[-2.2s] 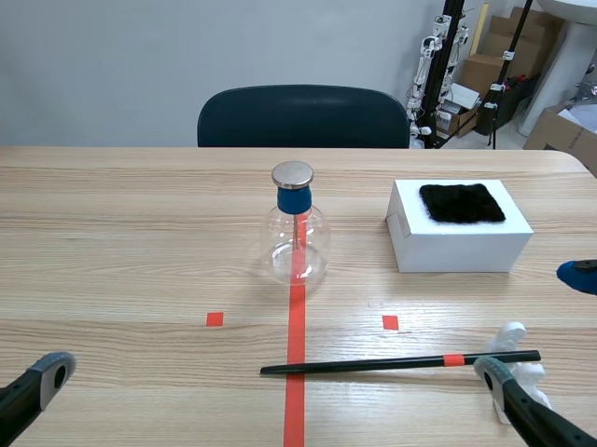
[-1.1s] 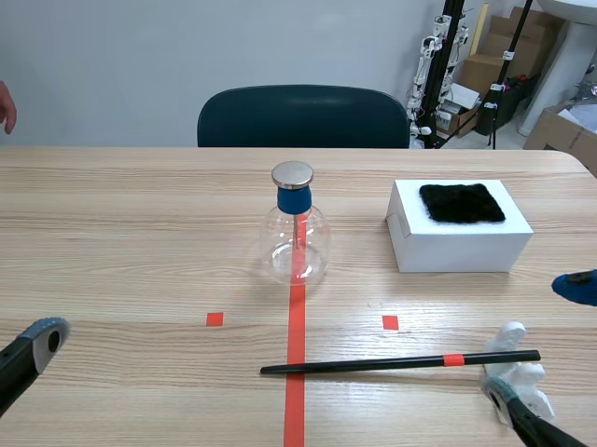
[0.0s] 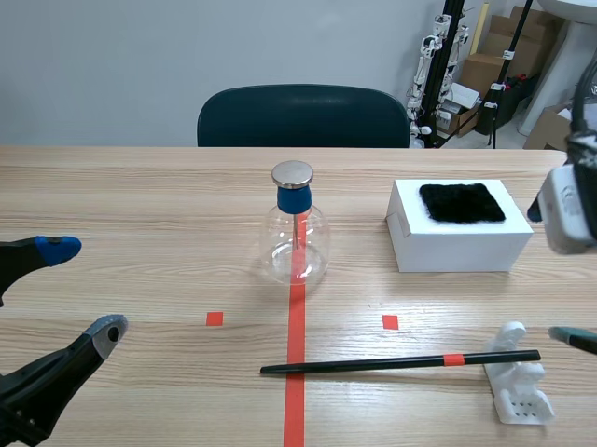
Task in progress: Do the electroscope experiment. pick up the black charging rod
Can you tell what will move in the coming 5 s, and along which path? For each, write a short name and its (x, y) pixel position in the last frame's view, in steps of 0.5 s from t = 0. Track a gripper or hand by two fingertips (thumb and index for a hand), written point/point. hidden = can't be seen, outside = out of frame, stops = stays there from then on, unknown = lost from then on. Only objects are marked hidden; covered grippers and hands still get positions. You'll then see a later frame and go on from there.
human hand on the right: outside outside (6, 124)/(18, 129) (113, 97)/(122, 105) (177, 89)/(183, 99) (287, 59)/(291, 68) (328, 51)/(330, 62) (370, 42)/(369, 55) (447, 56)/(443, 65) (534, 69)/(530, 79) (571, 63)/(568, 73)
human hand on the left: outside outside outside outside outside (87, 107)/(91, 117) (179, 102)/(185, 122) (270, 97)/(279, 126) (311, 92)/(310, 123) (397, 88)/(387, 110) (526, 100)/(523, 112)
robot's left gripper: (81, 254)/(120, 319) (63, 259)/(98, 319) (50, 269)/(85, 327) (53, 267)/(91, 319) (62, 283)/(102, 329) (73, 288)/(111, 339) (74, 288)/(112, 346) (69, 287)/(108, 346) (65, 293)/(105, 356) stops
robot's right gripper: (560, 328)/(538, 221) (520, 358)/(499, 257) (481, 374)/(459, 288) (468, 384)/(447, 305) (452, 383)/(433, 305) (456, 393)/(433, 319) (458, 398)/(430, 325) (452, 408)/(428, 335) (463, 409)/(438, 335) (451, 385)/(437, 330) (457, 378)/(444, 331)

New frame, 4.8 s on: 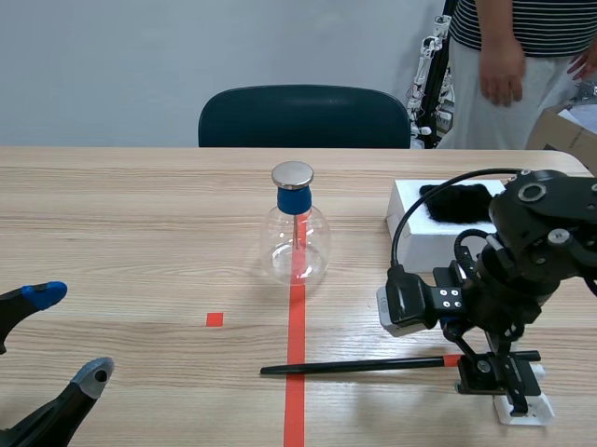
black charging rod with red band: (401, 363) (401, 363) (400, 359) (401, 357) (401, 365) (399, 342) (408, 313) (419, 286) (421, 247) (416, 267) (426, 293)
human hand on the right: (571, 63)/(568, 73) outside outside outside outside (478, 67)/(475, 85) (412, 90)/(414, 105) (370, 91)/(377, 110) (296, 87)/(306, 103) (229, 101)/(240, 110) (157, 104)/(165, 110)
human hand on the left: (516, 90)/(518, 101) (536, 102)/(529, 116) (543, 66)/(531, 79) (543, 44)/(533, 57) (494, 41)/(488, 51) (442, 31)/(437, 38) (369, 33)/(365, 39) (282, 47)/(279, 54) (131, 55)/(134, 64) (27, 71)/(35, 81) outside
robot's right gripper: (460, 382)/(445, 329) (451, 373)/(441, 335) (447, 360)/(444, 346) (447, 358)/(444, 349) (445, 364)/(443, 354) (453, 345)/(450, 335) (467, 313)/(464, 302) (471, 278)/(471, 266) (480, 246)/(483, 233) (496, 281)/(501, 267) (498, 315)/(502, 300)

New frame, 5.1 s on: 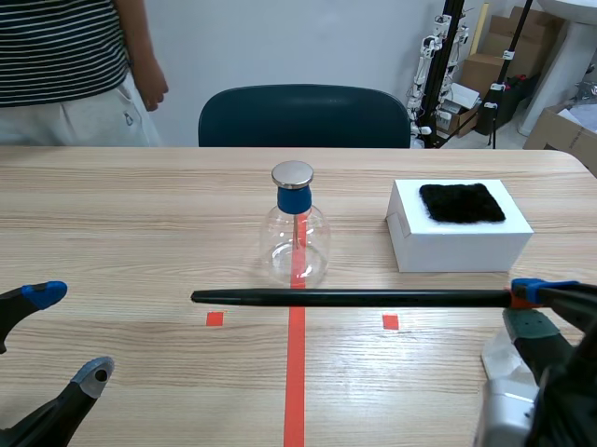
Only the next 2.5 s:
human hand on the right: (142, 104)/(149, 110) (111, 64)/(118, 70) (167, 62)/(176, 64) (205, 82)/(213, 80) (150, 98)/(157, 94) (108, 110)/(118, 104)

